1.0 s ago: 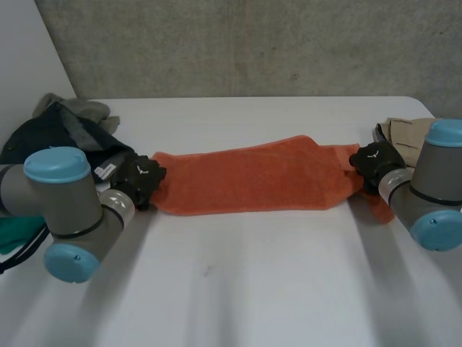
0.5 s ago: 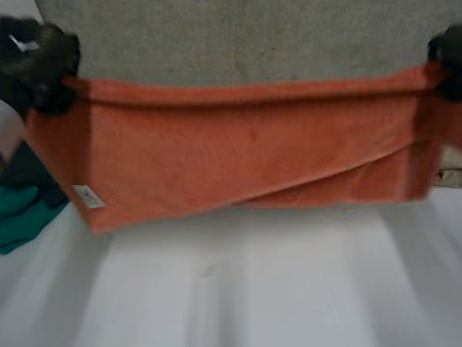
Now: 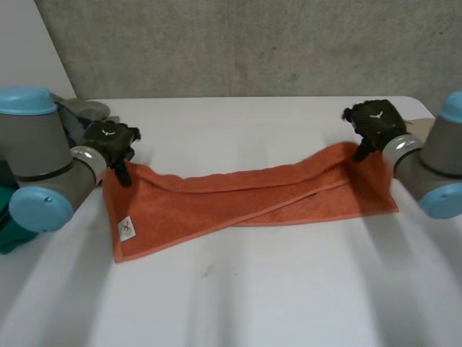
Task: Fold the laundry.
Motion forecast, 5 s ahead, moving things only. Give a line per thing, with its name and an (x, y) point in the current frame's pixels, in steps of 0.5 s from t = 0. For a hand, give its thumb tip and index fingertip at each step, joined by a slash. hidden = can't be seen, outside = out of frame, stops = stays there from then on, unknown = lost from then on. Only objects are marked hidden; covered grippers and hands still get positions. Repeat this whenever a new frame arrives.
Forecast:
orange towel: (247, 200) (247, 200) (249, 197) (252, 195) (252, 192) (235, 181) (199, 171) (273, 177) (253, 18) (250, 145) (255, 175)
left robot hand: (127, 184)/(138, 137) (121, 241)/(144, 187) (126, 232)/(146, 189) (131, 223)/(147, 190) (129, 201)/(141, 178) (108, 132)/(112, 116) (97, 78)/(95, 59) (95, 163)/(97, 147) outside (115, 169)/(121, 154) (110, 159)/(114, 146)
right robot hand: (357, 160)/(344, 117) (387, 171)/(365, 113) (382, 184)/(360, 126) (377, 196)/(356, 140) (373, 205)/(353, 151) (363, 197)/(346, 157) (317, 180)/(310, 162) (399, 128)/(388, 114) outside (346, 189)/(335, 170) (380, 211)/(368, 173)

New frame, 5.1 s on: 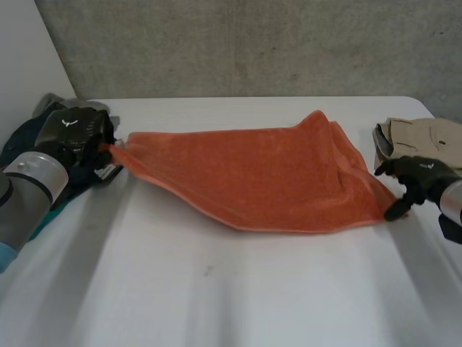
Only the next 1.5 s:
orange towel: (257, 176) (253, 174) (252, 206) (254, 254)
left robot hand: (109, 157)/(113, 144) (100, 158)/(101, 145) (88, 218)/(93, 204) (71, 296)/(82, 283)
right robot hand: (388, 217)/(376, 173) (393, 218)/(378, 189) (408, 224)/(398, 213) (437, 262)/(422, 253)

